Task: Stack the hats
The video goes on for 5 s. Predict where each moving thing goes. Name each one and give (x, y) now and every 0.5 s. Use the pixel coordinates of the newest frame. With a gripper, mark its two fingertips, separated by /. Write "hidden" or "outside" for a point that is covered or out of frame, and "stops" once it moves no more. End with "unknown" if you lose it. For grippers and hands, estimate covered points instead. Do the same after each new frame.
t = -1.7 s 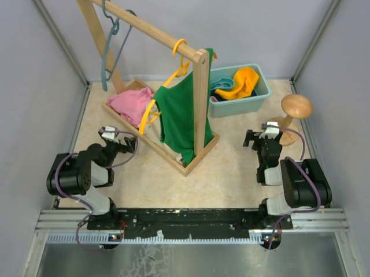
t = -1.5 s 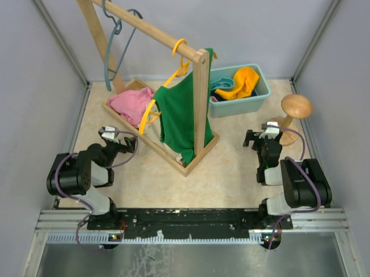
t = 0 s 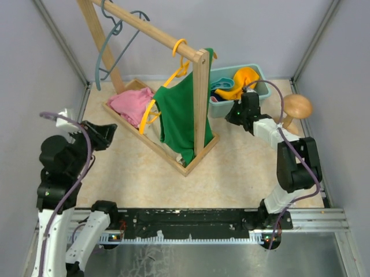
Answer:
wooden clothes rack: (156, 89) (146, 97) (127, 105) (101, 110) (101, 108) (97, 102) (93, 95) (89, 89) (88, 89) (87, 89) (76, 89)
green tank top: (184, 111) (167, 122) (139, 136) (102, 151) (102, 150) (100, 138) (97, 125) (94, 117) (91, 117) (92, 116) (76, 115)
yellow hanger: (175, 84) (156, 98) (123, 113) (80, 126) (82, 124) (80, 108) (78, 92) (75, 80) (71, 77) (69, 76) (55, 77)
grey-blue hanger: (117, 42) (114, 43) (101, 46) (84, 50) (91, 48) (88, 39) (84, 30) (82, 24) (81, 25) (77, 27) (76, 26)
pink cloth: (132, 106) (127, 107) (123, 109) (120, 111) (120, 109) (117, 101) (113, 93) (111, 87) stops
beige cloth: (163, 133) hidden hidden (135, 136) (135, 136) hidden hidden hidden hidden hidden hidden
robot's left gripper: (113, 125)/(115, 124) (98, 90)/(100, 91) (82, 68)/(83, 71) (80, 80)/(80, 85) (84, 70)/(86, 75) (90, 49)/(91, 53) (90, 47)/(92, 52) (99, 54)/(101, 58) (116, 67)/(118, 70) (110, 48)/(112, 52) (114, 49)/(117, 53)
robot's right gripper: (225, 117)/(226, 117) (209, 130)/(209, 130) (166, 150)/(166, 150) (158, 155)/(163, 155) (160, 197)/(161, 197) (149, 204)/(149, 204) (133, 199)/(133, 199) (116, 167)/(116, 167) (154, 154)/(154, 154) (139, 151)/(139, 151) (114, 160)/(114, 160)

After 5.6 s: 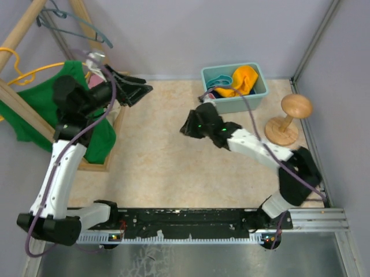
light teal plastic bin: (235, 89) (235, 89) (235, 89) (235, 89) (225, 94) (212, 92) (209, 91) stops
yellow bucket hat: (238, 82) (238, 82) (238, 82) (239, 82) (232, 92) (220, 89) (217, 88) stops
turquoise bucket hat: (220, 82) (220, 82) (220, 82) (220, 82) (213, 85) (201, 83) (198, 83) stops
navy blue cloth: (230, 93) (230, 93) (230, 93) (230, 93) (222, 98) (211, 96) (208, 95) stops
wooden hat stand: (288, 120) (288, 120) (288, 120) (288, 120) (288, 120) (288, 120) (288, 120) (267, 126) (246, 136) (240, 139) (237, 140)
robot's left gripper: (146, 81)/(152, 86) (197, 87)/(211, 87) (197, 94)/(211, 90) (205, 90)/(211, 87) (199, 87)/(200, 87) (180, 84)/(182, 83) (172, 91)/(185, 87) (165, 86)/(179, 81) (161, 96)/(175, 91) (151, 94)/(163, 88) (167, 76)/(181, 74)
robot's right gripper: (180, 131)/(185, 132) (231, 110)/(244, 114) (267, 106)/(282, 114) (283, 116)/(295, 126) (297, 104)/(310, 117) (310, 97)/(322, 113) (301, 95)/(310, 109) (277, 102)/(287, 113) (253, 120)/(262, 131) (248, 132)/(256, 142) (244, 137)/(252, 146)

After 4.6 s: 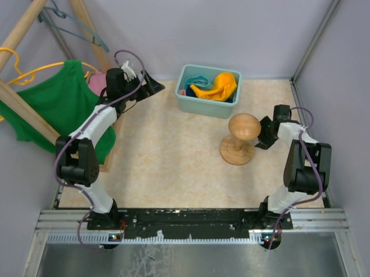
yellow bucket hat: (217, 88) (217, 88) (217, 88) (217, 88) (218, 88) (218, 91) (215, 90) (207, 79) (210, 71) (223, 104) (232, 124)
wooden hat stand: (240, 139) (236, 140) (231, 142) stops
robot's left gripper: (152, 92)/(164, 87) (173, 78)/(188, 76) (200, 77)/(215, 83) (205, 87)/(216, 95) (208, 87)/(219, 95) (194, 92)/(205, 99) (204, 97)/(205, 98) (195, 60)/(195, 60) (198, 50)/(198, 50) (222, 78)/(222, 78) (226, 106)/(226, 106)
robot's right gripper: (248, 135)/(255, 145) (239, 136)/(248, 145) (244, 137)/(255, 147) (253, 137)/(264, 148) (260, 139)/(271, 150) (259, 139)/(270, 150) (259, 139)/(270, 150) (263, 126)/(274, 137) (262, 96)/(272, 107) (299, 101)/(309, 116) (297, 110)/(306, 125)

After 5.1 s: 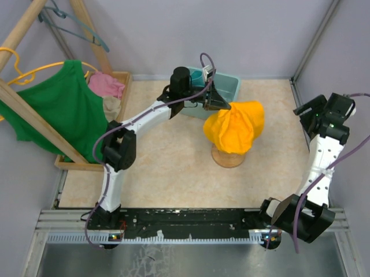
yellow bucket hat: (234, 127) (234, 132) (234, 137) stops
turquoise bucket hat: (198, 83) (199, 84) (199, 84) (199, 84) (200, 85) (201, 85) (204, 73) (208, 61) (209, 77) stops
robot's left gripper: (230, 108)/(230, 108) (222, 109)/(223, 108) (200, 110)/(201, 106) (187, 65)/(196, 66) (195, 90)/(208, 96) (195, 71)/(209, 78) (204, 81)/(204, 81) (188, 24)/(188, 24) (199, 46)/(199, 46) (200, 49)/(200, 49) (202, 54)/(202, 54)
robot's right gripper: (296, 111)/(305, 126) (268, 107)/(275, 119) (259, 106)/(264, 115) (257, 114)/(263, 124) (257, 111)/(264, 121) (256, 113)/(262, 123) (258, 108)/(264, 118) (258, 67)/(264, 75) (237, 42)/(248, 44) (226, 65)/(238, 68) (222, 71)/(233, 74)

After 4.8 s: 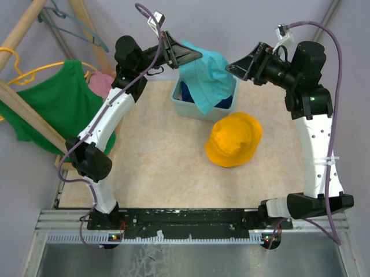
turquoise bucket hat: (206, 77) (206, 77) (225, 90) (243, 103) (259, 111) (260, 109) (261, 107) (260, 106) (249, 115) (245, 117) (235, 129)
robot's left gripper: (202, 54)/(202, 54) (202, 52)/(202, 52) (210, 58)/(210, 58) (226, 82)/(226, 82) (240, 99)/(240, 99) (244, 102)/(244, 102) (240, 94)/(240, 94) (241, 93)/(241, 93) (230, 108)/(230, 108) (225, 105)/(225, 105) (217, 123)/(217, 123)
robot's right gripper: (226, 68)/(236, 70) (217, 75)/(227, 79) (244, 69)/(244, 69) (262, 72)/(262, 72) (276, 83)/(277, 83) (280, 93)/(280, 93) (275, 87)/(275, 87) (274, 84)/(274, 84) (257, 97)/(257, 97) (257, 95)/(257, 95) (247, 113)/(247, 113)

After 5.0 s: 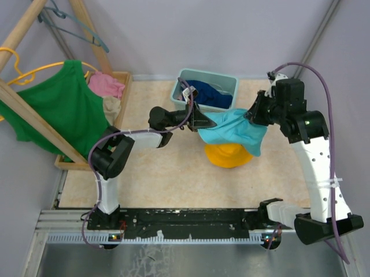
turquoise bucket hat: (234, 130) (234, 130) (237, 127) (233, 136) (233, 137) (233, 137) (233, 138) (232, 138) (229, 137) (226, 137) (224, 137)
robot's left gripper: (216, 124)/(216, 124) (212, 126)/(212, 126) (199, 131)/(198, 129) (198, 138)/(197, 136) (201, 141)/(201, 138) (203, 139)/(204, 137) (207, 134)/(208, 131) (207, 131)/(207, 131) (205, 127)/(205, 127) (203, 128)/(203, 128) (201, 127)/(201, 127)
robot's right gripper: (246, 115)/(247, 115) (246, 109)/(247, 109) (241, 111)/(242, 111) (236, 123)/(237, 123) (234, 125)/(239, 126) (234, 123)/(240, 124) (234, 123)/(240, 124) (258, 118)/(269, 123) (251, 134)/(259, 141) (254, 138)/(259, 146) (248, 138)/(251, 145)

